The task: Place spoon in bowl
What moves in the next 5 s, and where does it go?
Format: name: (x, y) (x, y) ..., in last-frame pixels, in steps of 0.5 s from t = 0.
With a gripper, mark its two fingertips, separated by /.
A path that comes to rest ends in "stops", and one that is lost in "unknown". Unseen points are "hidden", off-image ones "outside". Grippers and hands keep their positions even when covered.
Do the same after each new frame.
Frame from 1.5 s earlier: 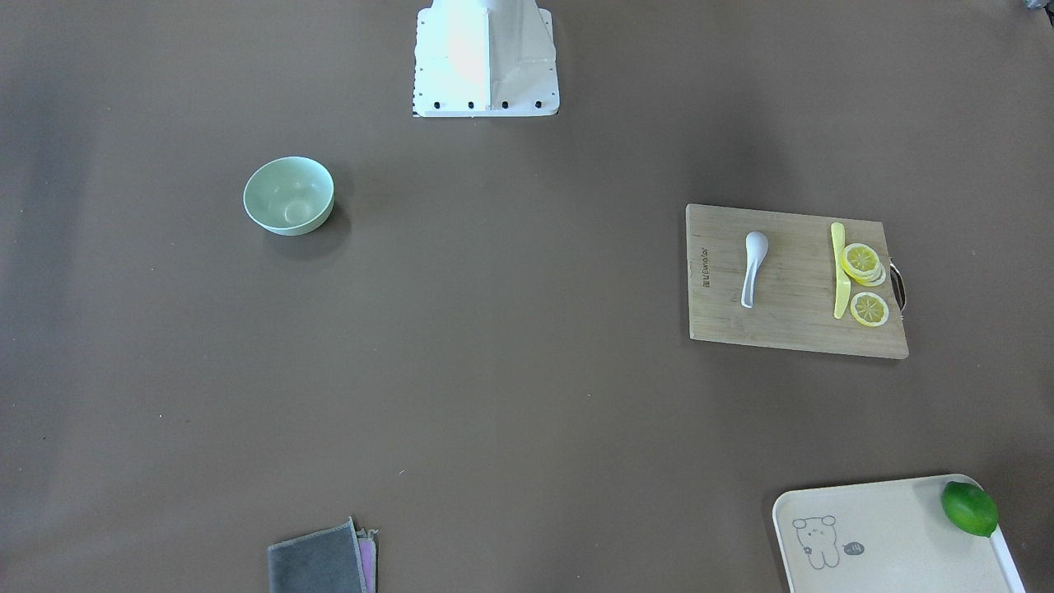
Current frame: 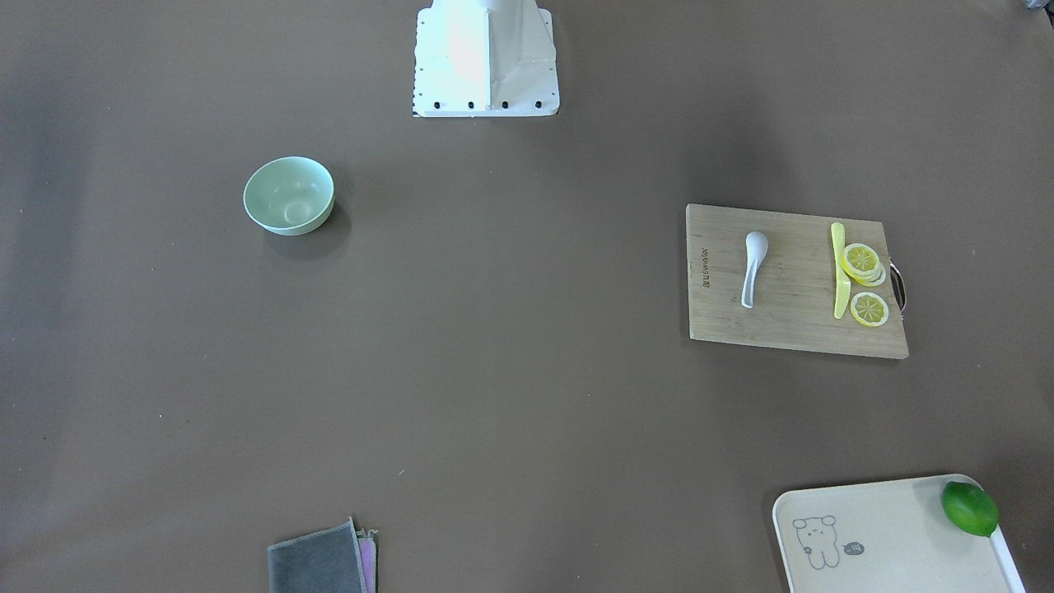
pale green bowl: (288, 196) (288, 196) (288, 196) (288, 196) (288, 196) (288, 196) (318, 196) (360, 196) (401, 196) (466, 225) (532, 255)
robot's left gripper: outside outside outside outside outside outside outside outside outside outside outside/(1018, 260)
robot's right gripper: outside outside (6, 182)/outside (186, 196)/(122, 223) (261, 190)/(204, 215) (285, 196)/(233, 221) (284, 208)/(243, 228) (280, 215)/(277, 216) (356, 213)/(354, 213) (456, 239)/(454, 239) (492, 266)/(490, 267)

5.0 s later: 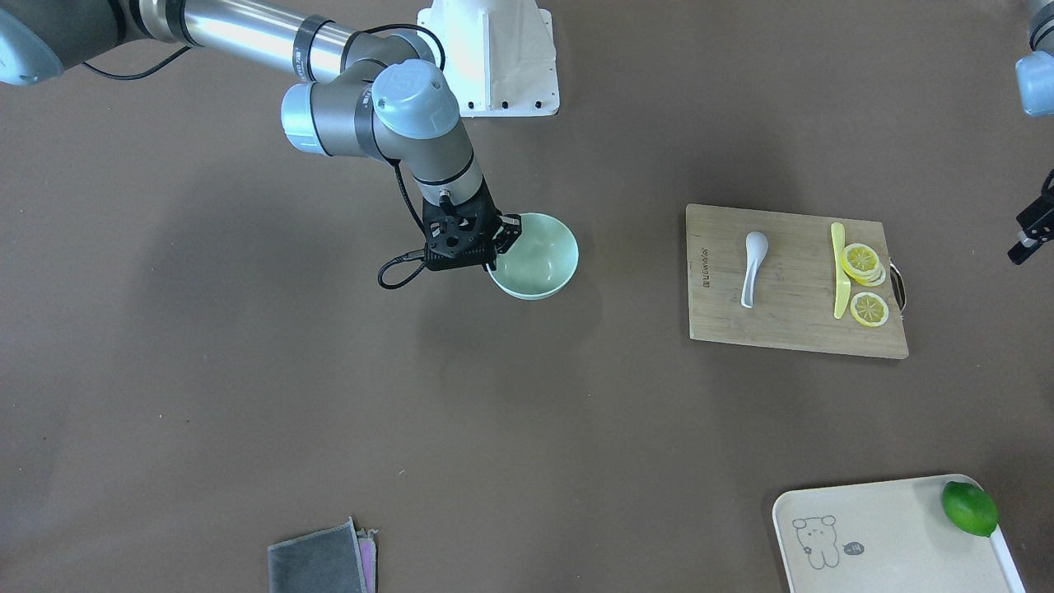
pale green bowl: (532, 255) (527, 261) (522, 266) stops
white spoon: (754, 265) (754, 265) (754, 265) (754, 265) (754, 265) (754, 265) (754, 265) (753, 266) (722, 274) (692, 283) (643, 288)
robot's left gripper: outside/(1018, 260) (1043, 284)/(980, 266) (1000, 285)/(940, 266) (912, 281)/(853, 261) (825, 275)/(770, 256) (781, 267)/(730, 249) (769, 265)/(724, 250) (768, 263)/(734, 252) (755, 260)/(737, 254) (730, 271)/(710, 263) (614, 282)/(592, 275)
robot's right gripper: (492, 266)/(490, 267) (484, 279)/(482, 280) (485, 284)/(469, 286) (453, 290)/(399, 299) (335, 302)/(271, 321) (293, 311)/(226, 328) (285, 311)/(218, 327) (285, 309)/(219, 324) (287, 306)/(221, 320) (286, 304)/(219, 318) (231, 318)/(159, 332)

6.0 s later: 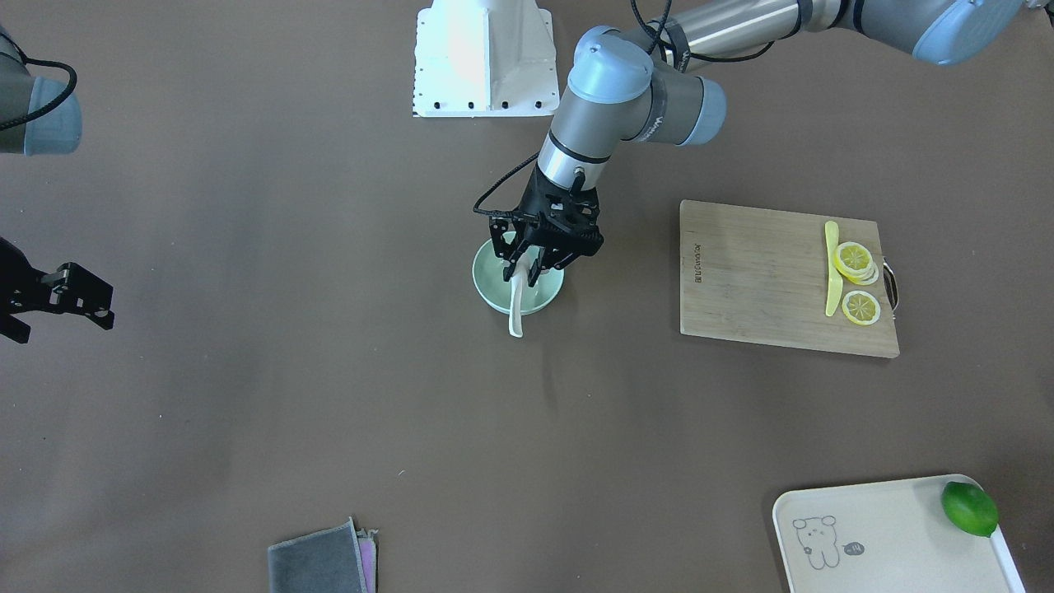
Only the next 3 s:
robot's left gripper: (547, 280)/(523, 275) (599, 256)/(537, 243) (749, 298)/(677, 277) outside/(1000, 287) outside outside outside
robot's right gripper: (105, 321)/(27, 333) (90, 320)/(12, 331) (36, 312)/outside outside outside outside outside

